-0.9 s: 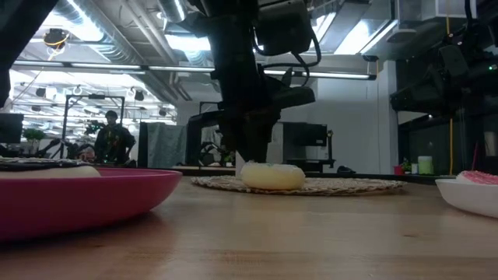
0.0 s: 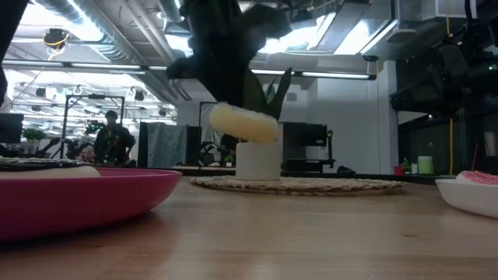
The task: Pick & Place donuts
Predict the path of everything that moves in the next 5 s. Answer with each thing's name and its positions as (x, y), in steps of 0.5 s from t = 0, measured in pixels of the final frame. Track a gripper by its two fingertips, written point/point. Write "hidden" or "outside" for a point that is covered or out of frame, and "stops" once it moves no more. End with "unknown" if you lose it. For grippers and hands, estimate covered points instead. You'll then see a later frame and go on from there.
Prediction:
white sprinkled donut: (244, 123) (210, 110) (144, 115) (98, 128) (82, 155) (77, 168) stops
robot's left gripper: (234, 116)/(236, 115) (204, 106)/(206, 105) (142, 107)/(143, 105) (84, 127)/(85, 125) (93, 146)/(94, 144) (85, 164)/(86, 161) (99, 153)/(101, 136) (123, 112)/(96, 71) (149, 85)/(136, 50) (142, 91)/(134, 76) (145, 72)/(135, 58)

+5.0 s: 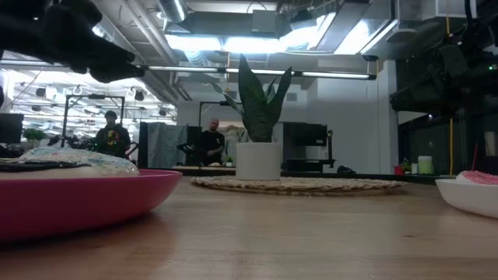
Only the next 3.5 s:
robot's left gripper: (145, 72)/(135, 58) (139, 80)/(124, 67) (136, 76)/(119, 62) stops

